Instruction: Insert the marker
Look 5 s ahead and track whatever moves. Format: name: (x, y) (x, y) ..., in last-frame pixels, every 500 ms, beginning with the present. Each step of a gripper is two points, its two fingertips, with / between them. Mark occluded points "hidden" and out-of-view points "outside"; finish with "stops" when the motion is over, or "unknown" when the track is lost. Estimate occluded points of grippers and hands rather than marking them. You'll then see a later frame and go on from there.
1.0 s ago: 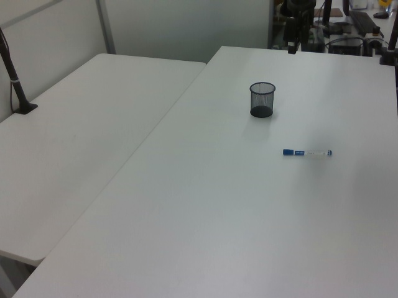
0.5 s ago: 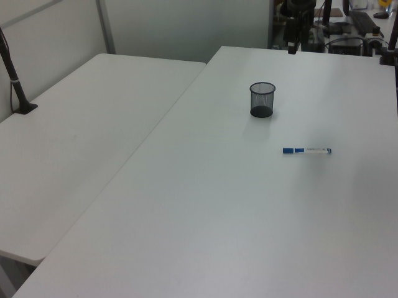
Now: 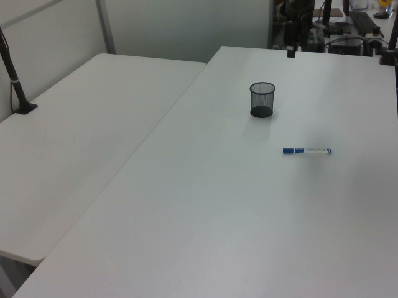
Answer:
blue and white marker: (307, 151) (307, 151) (307, 151) (307, 151) (307, 151) (307, 153) (300, 146) (270, 97) (255, 54) (254, 64) (255, 87)
gripper: (303, 47)/(292, 57) (296, 70)/(287, 82) (294, 117)/(289, 131) (296, 141)/(294, 153) (294, 146)/(293, 154) (292, 152)/(292, 156) (286, 146)/(285, 149) (256, 89)/(255, 91) (245, 42)/(243, 44) (246, 53)/(243, 54) (251, 57)/(243, 63)

